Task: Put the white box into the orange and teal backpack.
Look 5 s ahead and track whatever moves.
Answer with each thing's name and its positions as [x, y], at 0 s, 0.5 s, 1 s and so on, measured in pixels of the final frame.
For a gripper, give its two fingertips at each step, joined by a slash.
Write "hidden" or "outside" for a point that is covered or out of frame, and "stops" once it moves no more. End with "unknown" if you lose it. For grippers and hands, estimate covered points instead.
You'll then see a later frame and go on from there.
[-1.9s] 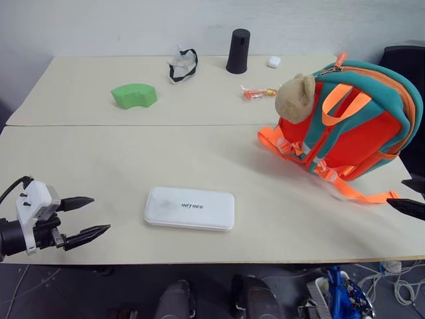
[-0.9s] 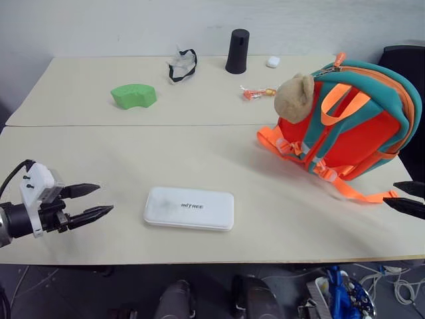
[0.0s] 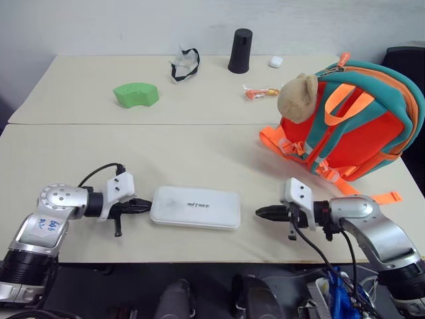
white box: [195, 208] [203, 207] [210, 207] [215, 207] [223, 207] [227, 207] [226, 207] [225, 205] [223, 202] [226, 202] [225, 193]
left gripper: [153, 204]/[153, 207] [152, 196]/[156, 203] [153, 191]/[162, 199] [169, 203]/[180, 206] [171, 198]/[181, 199] [168, 197]/[178, 197] [187, 198]/[196, 198] [198, 202]/[207, 202] [202, 202]/[210, 201] [202, 199]/[208, 198] [198, 192]/[204, 191]
right gripper: [256, 211]/[255, 213] [258, 209]/[256, 210] [258, 207]/[257, 209] [257, 207]/[256, 209] [256, 207]/[255, 209] [269, 209]/[267, 211] [272, 217]/[271, 220] [268, 215]/[266, 217] [266, 215]/[265, 217] [267, 216]/[266, 218] [287, 207]/[285, 209]

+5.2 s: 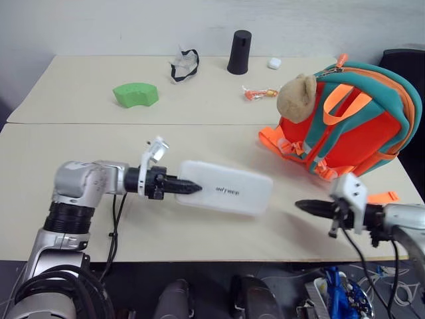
white box: [224, 188] [216, 165] [205, 154] [195, 143] [183, 120] [213, 123] [241, 136] [263, 146] [294, 158] hidden hidden
orange and teal backpack: [349, 122] [350, 121] [350, 119] [348, 122] [337, 140] [328, 168] [333, 171] [332, 171] [331, 171] [329, 173] [314, 165]
tan plush keychain: [296, 99] [296, 95] [296, 89] [296, 95] [286, 131] [281, 159] [281, 162] [275, 162] [274, 161] [264, 156] [254, 153]
left gripper: [197, 189]/[203, 188] [184, 171]/[190, 170] [172, 162]/[180, 161] [163, 152]/[171, 150] [156, 130]/[162, 128] [180, 130]/[188, 131] [209, 136]/[215, 143] [240, 135]/[244, 151] [284, 147]/[284, 164] [303, 153]/[301, 169] [261, 126]/[258, 153]
right gripper: [296, 203]/[295, 204] [301, 172]/[299, 173] [292, 146]/[289, 148] [292, 143]/[290, 144] [299, 182]/[296, 184] [309, 217]/[305, 220] [303, 220]/[299, 223] [299, 222]/[296, 224] [298, 221]/[294, 224] [292, 223]/[289, 226] [289, 210]/[286, 213]

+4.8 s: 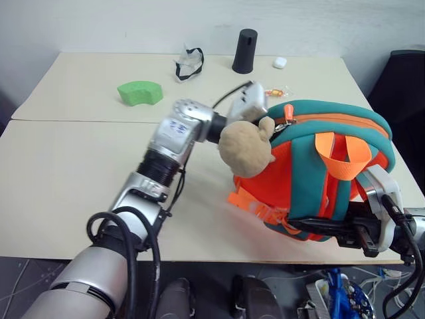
orange and teal backpack: [315, 169] [314, 159] [313, 159] [313, 158] [313, 157] [312, 155] [308, 151] [301, 143] [284, 142] [279, 141] [274, 141]
tan plush keychain: [246, 148] [267, 161] [273, 165] [273, 167] [271, 165] [264, 160] [256, 145] [230, 105] [217, 83] [206, 124] [194, 164]
left gripper: [274, 136]/[271, 159] [242, 111]/[240, 144] [263, 130]/[264, 168] [268, 138]/[261, 179] [262, 141]/[253, 185] [265, 144]/[258, 178] [250, 134]/[249, 150] [222, 95]/[224, 111] [206, 71]/[210, 88] [197, 113]/[199, 128] [188, 154]/[189, 167]
right gripper: [291, 219]/[288, 222] [287, 197]/[284, 199] [287, 195]/[285, 197] [284, 194]/[282, 196] [283, 192]/[280, 194] [282, 190]/[279, 192] [282, 186]/[279, 188] [285, 177]/[282, 179] [286, 177]/[283, 179] [286, 172]/[283, 174] [287, 166]/[284, 168]

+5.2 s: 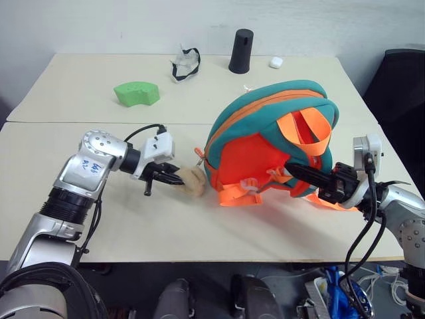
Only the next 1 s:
left gripper: [184, 171]/[185, 183] [188, 169]/[191, 183] [160, 153]/[161, 179]
right gripper: [287, 164]/[284, 166] [292, 166]/[289, 171] [335, 173]/[328, 201]

